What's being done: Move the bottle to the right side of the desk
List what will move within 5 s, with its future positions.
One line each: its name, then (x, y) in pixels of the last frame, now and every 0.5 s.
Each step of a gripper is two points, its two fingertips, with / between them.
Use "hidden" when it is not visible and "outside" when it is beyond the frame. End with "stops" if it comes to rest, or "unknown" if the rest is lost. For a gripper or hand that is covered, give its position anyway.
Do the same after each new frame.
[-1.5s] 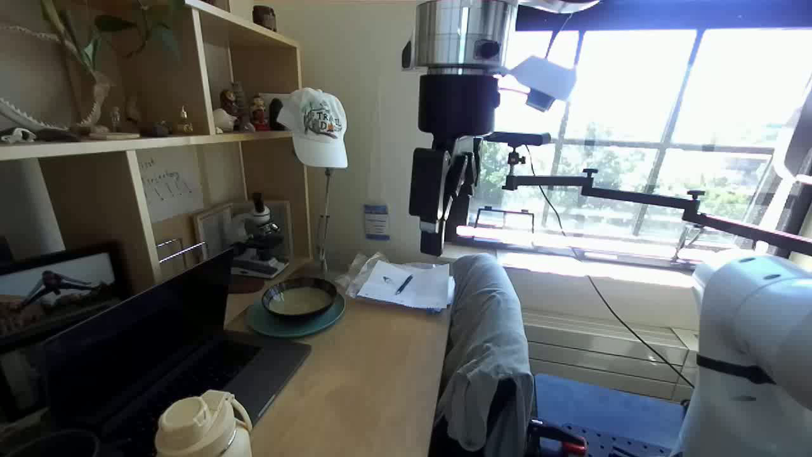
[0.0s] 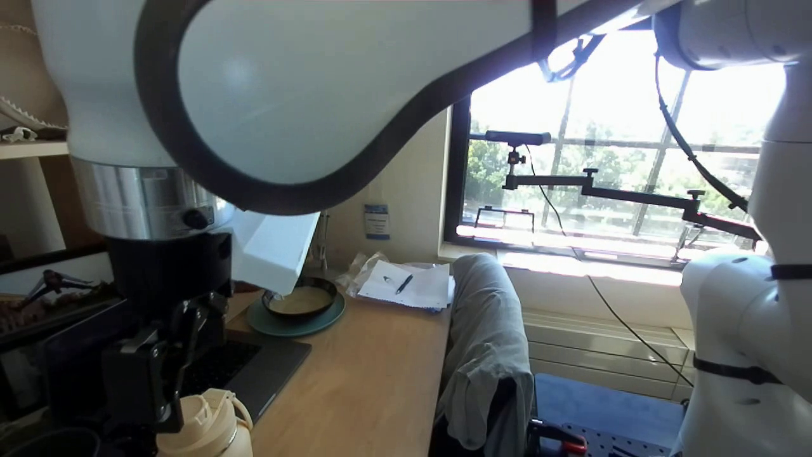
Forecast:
cream water bottle: (207, 439) (207, 439) (207, 439) (207, 439) (212, 427) (236, 402) (296, 349) (356, 297) (384, 280) stops
gripper: (209, 347)/(166, 425) (186, 372)/(142, 452) (198, 383)/(161, 456) (196, 406)/(178, 446) (198, 402)/(180, 440) (225, 326)/(204, 350) (303, 247)/(287, 259) (366, 227)/(353, 236) (390, 225)/(376, 232) (399, 227)/(383, 232) (392, 221)/(376, 226)

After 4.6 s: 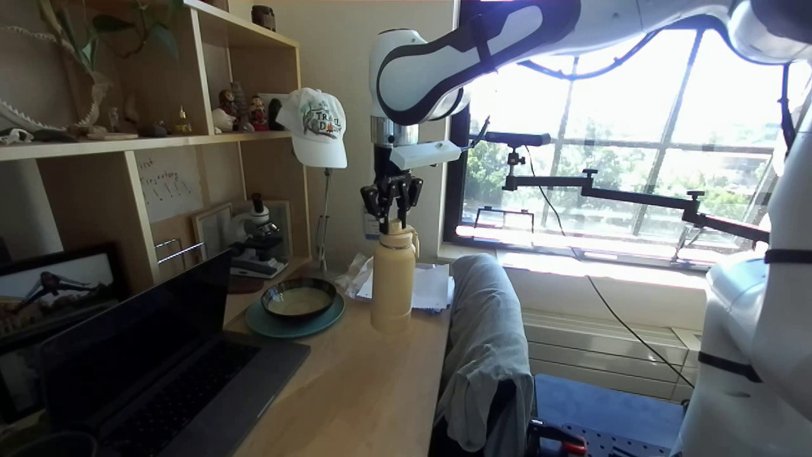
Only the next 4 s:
cream water bottle: (393, 279) (384, 279) (375, 279) (374, 284) stops
gripper: (399, 226)/(383, 231) (389, 220)/(373, 225) (381, 230)/(365, 234) (383, 236)/(368, 240) (382, 243)/(367, 247) (388, 233)/(365, 241) (384, 205)/(353, 216) (337, 178)/(302, 194) (268, 183)/(222, 211)

